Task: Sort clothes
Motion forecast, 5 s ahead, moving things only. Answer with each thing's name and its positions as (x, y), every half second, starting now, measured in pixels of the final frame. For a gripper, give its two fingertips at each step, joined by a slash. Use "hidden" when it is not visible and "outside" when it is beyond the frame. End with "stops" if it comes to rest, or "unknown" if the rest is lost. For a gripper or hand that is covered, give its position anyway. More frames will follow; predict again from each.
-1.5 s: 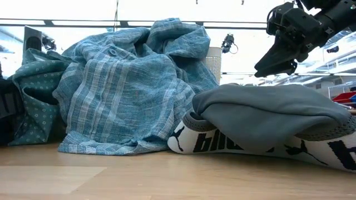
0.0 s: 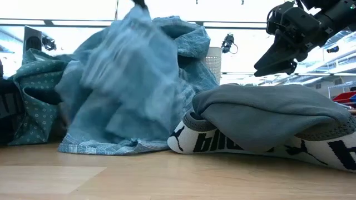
blue plaid garment: (133, 86) (137, 58) (141, 31) (143, 26) (143, 38) (143, 49) hidden hidden hidden hidden hidden
robot's left gripper: (143, 7)/(143, 7) outside outside outside outside (158, 8)/(161, 9) (138, 19)/(141, 20) outside outside outside (79, 18)/(72, 11)
robot's right gripper: (254, 69)/(254, 76) (254, 69)/(254, 76) (254, 69)/(254, 76) (255, 69)/(254, 76) (255, 69)/(254, 76) (254, 69)/(254, 76) (254, 69)/(254, 76) (254, 69)/(254, 76) (254, 72)/(255, 79) (249, 82)/(250, 88) (239, 79)/(240, 83)

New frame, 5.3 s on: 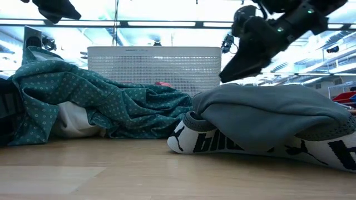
robot's left gripper: (80, 19)/(74, 12) (80, 19)/(75, 12) (82, 19)/(77, 12) (82, 19)/(77, 12) (83, 15)/(78, 7) (87, 2)/outside (90, 1)/outside (91, 2)/outside (91, 3)/outside (92, 0)/outside outside
robot's right gripper: (219, 78)/(220, 82) (214, 109)/(218, 110) (219, 129)/(219, 129) (219, 86)/(219, 86) (215, 31)/(215, 31) (205, 7)/(205, 7) (190, 32)/(191, 33) (194, 39)/(196, 40) (212, 31)/(214, 35) (236, 24)/(233, 31) (248, 61)/(243, 66)

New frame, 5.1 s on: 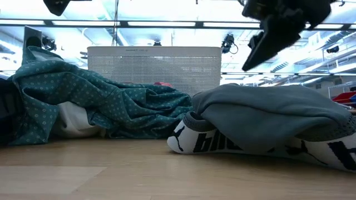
gray Puma underwear: (269, 124) (269, 124) (270, 124) (258, 114) (229, 86) (199, 58) (207, 19) (212, 21) (177, 29) hidden hidden
robot's right gripper: (250, 67)/(244, 72) (262, 95)/(249, 96) (270, 112)/(259, 111) (251, 92)/(251, 92) (215, 5)/(215, 5) outside outside outside outside (173, 44)/(173, 44) (177, 67)/(177, 68)

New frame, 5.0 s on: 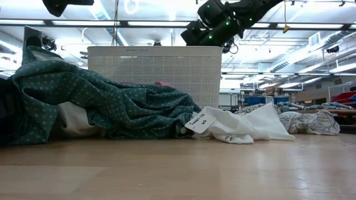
robot's left gripper: (93, 4)/outside (93, 4)/outside outside (124, 14)/(123, 6) (138, 70)/(138, 65) (141, 91)/(143, 88) (141, 90)/(141, 90) (151, 69)/(151, 69) (150, 83)/(151, 81) (148, 101)/(149, 100) (155, 86)/(155, 86)
robot's right gripper: (177, 67)/(177, 68) (183, 43)/(187, 47) (224, 15)/(226, 21) (267, 29)/(268, 38) (268, 46)/(268, 54) (267, 45)/(267, 52) stops

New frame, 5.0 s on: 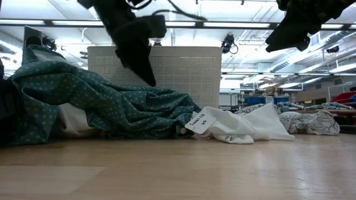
maroon and pink sock: hidden hidden hidden (148, 96) (145, 80) (143, 40) (135, 22) (136, 40) hidden hidden hidden
robot's left gripper: (155, 86)/(155, 86) (161, 80)/(162, 79) (165, 88)/(166, 87) (160, 101)/(160, 101) (163, 76)/(163, 76) (157, 23)/(157, 23) (140, 5)/(140, 5) (134, 22)/(137, 21) (128, 26)/(131, 25) (118, 16)/(120, 11) (126, 16)/(127, 9)

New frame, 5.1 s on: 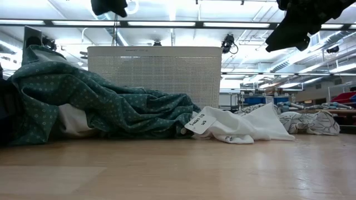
green dotted shirt: (93, 102) (93, 102) (93, 102) (95, 101) (96, 99) (110, 92) (107, 81) (101, 74) (105, 78) (111, 84) (116, 89)
robot's left gripper: (126, 19)/(126, 11) (138, 55)/(137, 48) (142, 88)/(143, 85) (145, 108)/(146, 108) (151, 102)/(151, 102) (164, 33)/(164, 33) outside outside outside (146, 15)/(146, 15) (152, 36)/(152, 35)

